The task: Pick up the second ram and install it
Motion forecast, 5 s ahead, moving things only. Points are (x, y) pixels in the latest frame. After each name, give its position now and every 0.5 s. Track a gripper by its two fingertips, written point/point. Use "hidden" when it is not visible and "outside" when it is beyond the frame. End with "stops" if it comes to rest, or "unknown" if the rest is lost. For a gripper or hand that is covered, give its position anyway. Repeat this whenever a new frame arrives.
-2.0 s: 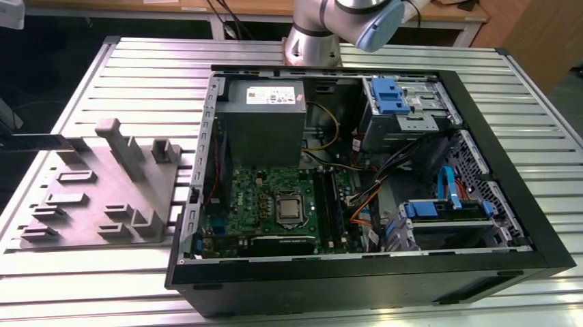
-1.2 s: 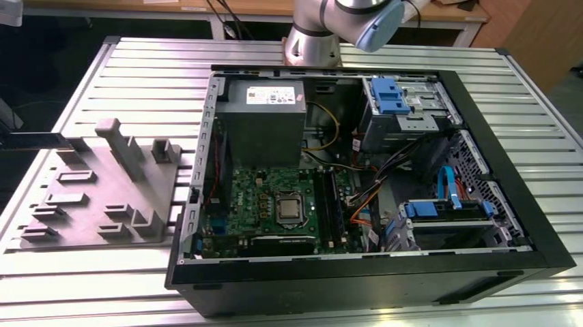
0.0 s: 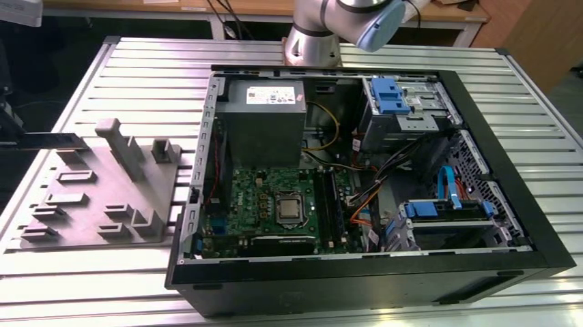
dark blue RAM stick: (26, 141) (36, 141) (40, 140) (42, 139) (41, 137) (43, 136) (53, 136) (66, 136) (87, 136) (108, 136) (127, 136)
gripper: (17, 145)/(16, 146) (29, 145)/(29, 146) (38, 145)/(38, 146) (35, 142)/(35, 143) (34, 141)/(34, 142) (36, 140)/(36, 141) (46, 140)/(46, 141) (60, 140)/(60, 141) (79, 140)/(78, 141) (105, 140)/(105, 141) (124, 140)/(124, 141)

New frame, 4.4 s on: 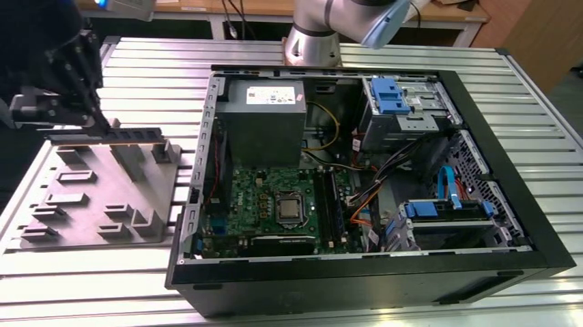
dark blue RAM stick: (105, 136) (123, 136) (142, 136) (160, 136) (180, 136) (199, 136) (219, 136) (236, 136) (255, 136) (274, 136) (289, 136)
gripper: (101, 140)/(101, 141) (121, 140)/(120, 141) (140, 140)/(140, 141) (160, 140)/(159, 141) (179, 140)/(179, 141) (198, 139)/(198, 140) (218, 139)/(218, 140) (237, 139)/(237, 140) (256, 139)/(256, 140) (275, 139)/(275, 140) (292, 140)/(292, 141)

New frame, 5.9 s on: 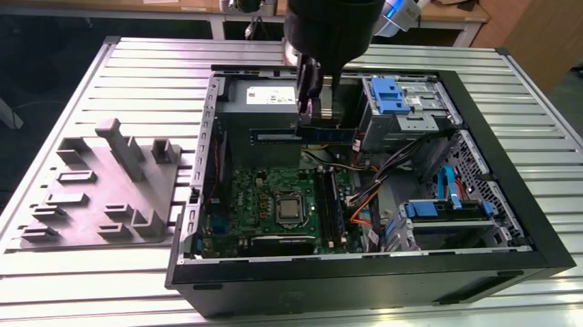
dark blue RAM stick: (303, 136) (303, 138) (303, 141) (302, 145) (302, 146) (302, 147) (301, 148) (301, 151) (300, 154) stops
gripper: (307, 140)/(307, 141) (308, 140)/(308, 141) (307, 145)/(307, 146) (307, 149)/(307, 150) (306, 152)/(306, 153) (306, 152)/(306, 153) (306, 150)/(306, 151) (305, 154)/(306, 155) (305, 157)/(305, 158) stops

